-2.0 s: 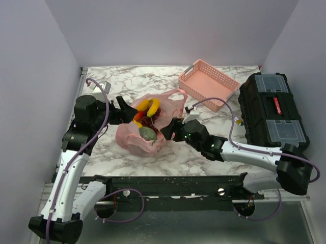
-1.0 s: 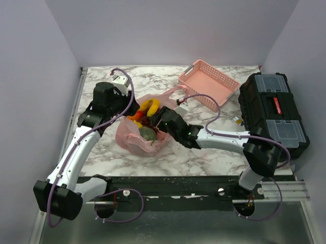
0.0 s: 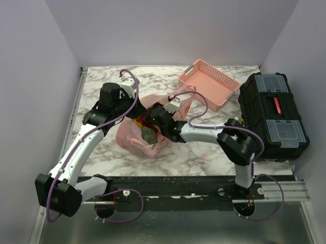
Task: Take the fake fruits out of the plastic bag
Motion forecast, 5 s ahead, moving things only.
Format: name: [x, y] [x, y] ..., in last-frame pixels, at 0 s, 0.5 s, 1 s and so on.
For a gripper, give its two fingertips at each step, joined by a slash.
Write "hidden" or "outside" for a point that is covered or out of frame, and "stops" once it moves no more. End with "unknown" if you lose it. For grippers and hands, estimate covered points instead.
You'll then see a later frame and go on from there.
yellow banana: hidden [158, 108] [162, 109] [169, 108] [181, 98] [196, 75] [206, 72] [203, 75] [201, 73] [202, 72] [205, 75]
robot's left gripper: [147, 109]/[147, 110] [147, 109]/[147, 110] [147, 109]/[147, 109] [145, 109]/[145, 109] [140, 107]/[140, 107] stops
robot's right gripper: [148, 110]/[159, 115] [155, 109]/[159, 111] [161, 111]/[165, 112] [172, 117]/[175, 118] [186, 112]/[190, 111] [198, 89]/[203, 89] [214, 73]/[217, 75] [207, 92]/[210, 94] [206, 77]/[208, 80] [206, 78]/[208, 80] [208, 85]/[210, 87]

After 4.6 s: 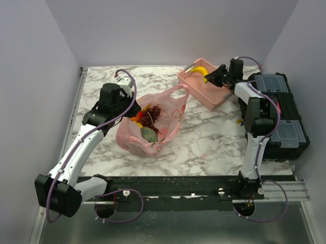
yellow banana: [202, 72] [205, 76] [206, 76] [207, 80] stops
robot's right gripper: [207, 78]/[209, 80] [209, 83]/[211, 85] [210, 81]/[212, 84] [211, 82]/[218, 88] [215, 79]/[224, 86] [211, 90]/[221, 95] [182, 107]/[190, 109] [162, 110]/[169, 108] [146, 126]/[156, 123] [150, 119]/[161, 118] [148, 117]/[157, 116]

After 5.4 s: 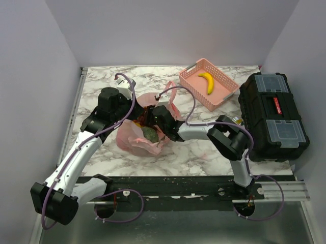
dark red grape bunch: [148, 117] [148, 117] [151, 115] [154, 113] [152, 117] [150, 120] [150, 120] [150, 119] [153, 117] [157, 120] [155, 121]
robot's right gripper: [145, 114]/[153, 113] [149, 113]/[149, 113] [154, 107]/[154, 107] [156, 105]/[156, 105] [156, 111]/[158, 110] [151, 113]/[159, 111] [144, 114]/[151, 111] [149, 111]/[149, 111] [154, 104]/[154, 104] [161, 107]/[163, 107] [160, 111]/[162, 110]

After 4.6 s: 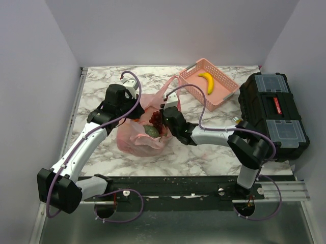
green melon: [151, 132] [150, 133] [150, 133] [150, 133] [150, 133] [152, 131] [160, 122] [163, 115] [168, 102] [199, 101] [207, 88]
dark red grape bunch: [157, 122] [154, 121] [154, 121] [154, 121] [154, 121] [156, 119] [157, 112] [153, 114] stops
robot's right gripper: [161, 110]/[164, 110] [159, 110]/[161, 109] [151, 110]/[158, 108] [152, 109]/[157, 108] [153, 108]/[153, 108] [156, 102]/[156, 102] [158, 91]/[158, 91] [160, 76]/[160, 76] [179, 63]/[179, 63] [224, 63]/[224, 63] [227, 53]/[227, 53]

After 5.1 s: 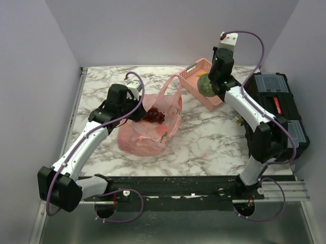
green melon: [208, 85] [208, 77] [202, 81] [201, 81] [202, 81] [209, 83] [214, 87] stops
robot's right gripper: [226, 51]/[226, 51] [221, 46]/[221, 46] [210, 56]/[210, 56] [202, 61]/[210, 62] [203, 59]/[216, 61] [210, 64]/[224, 66] [194, 103]/[205, 105] [163, 116]/[172, 112] [155, 117]/[166, 114] [154, 116]/[167, 112] [155, 117]/[164, 115]

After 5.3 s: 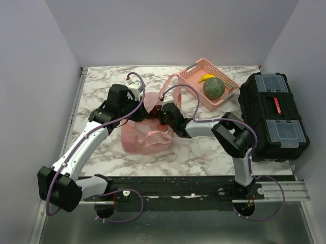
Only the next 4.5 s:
dark red grape bunch: [155, 113] [158, 111] [158, 111] [161, 114] [174, 105] [198, 102] [211, 109] [207, 95] [201, 74] hidden
robot's right gripper: [159, 115]/[159, 115] [160, 110]/[160, 110] [165, 111]/[165, 111] [172, 116]/[172, 116] [186, 108]/[187, 108] [210, 107]/[210, 107] [220, 110]/[220, 110] [212, 95]/[212, 95] [203, 66]/[203, 67] [201, 72]/[201, 72]

